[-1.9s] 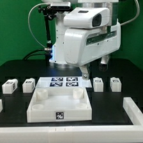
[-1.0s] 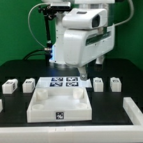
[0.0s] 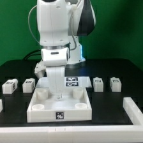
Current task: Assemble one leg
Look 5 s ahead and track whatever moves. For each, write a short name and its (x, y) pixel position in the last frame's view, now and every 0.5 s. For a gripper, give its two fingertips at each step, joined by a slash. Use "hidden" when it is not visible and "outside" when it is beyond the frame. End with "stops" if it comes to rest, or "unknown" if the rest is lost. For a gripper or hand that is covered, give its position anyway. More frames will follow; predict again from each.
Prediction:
white square tabletop: (60, 105) (60, 105) (63, 106) (76, 108) (89, 111) (100, 113) stops
gripper: (58, 99)/(58, 90) (58, 96)/(58, 93) (58, 95)/(58, 94) (69, 98)/(69, 97) (93, 104)/(92, 103) (93, 105)/(92, 102) (93, 109)/(91, 99) (93, 105)/(92, 96) (105, 84)/(114, 77) (109, 82)/(126, 78) (110, 79)/(130, 76)

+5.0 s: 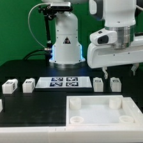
white table leg with tags: (116, 84) (116, 84) (116, 84) (116, 84) (116, 82) (116, 79) (114, 67) (115, 65) (119, 60) (130, 72) (132, 88)
gripper: (110, 79)/(130, 76) (110, 79)/(130, 77) (110, 81)/(129, 81) (110, 84)/(128, 84) (113, 84)/(125, 84) (115, 84)/(123, 84) (109, 64)/(118, 64) (108, 64)/(118, 62) (109, 57)/(121, 56) (116, 67)/(129, 65) (125, 82)/(138, 81)

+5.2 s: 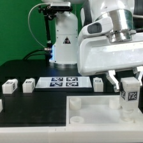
white table leg with tags: (130, 96) (128, 103) (128, 105) stops
gripper: (124, 88)/(136, 87) (120, 99)/(133, 97) (120, 101)/(133, 99) (113, 102)/(140, 98) (113, 98)/(141, 94) (112, 100)/(141, 95) (115, 104)/(141, 100) (122, 101)/(136, 103) (125, 101)/(134, 105) (123, 101)/(134, 107) (118, 99)/outside

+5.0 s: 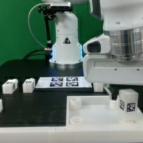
gripper: (118, 99)/outside (111, 105)/(139, 99) (118, 103)/(134, 102) (116, 102)/(125, 105) (119, 100)/(125, 105) (116, 102)/outside (114, 106)/(142, 102) (121, 104)/(135, 105) (125, 102)/(131, 108) (125, 102)/(130, 107) (119, 102)/outside

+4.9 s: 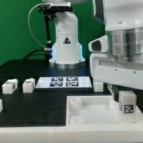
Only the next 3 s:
gripper: (121, 102)/outside (115, 105)/outside (121, 104)/(137, 105) (122, 102)/(130, 107) (126, 101)/(125, 107) (126, 99)/(125, 110) (140, 78)/(142, 87)

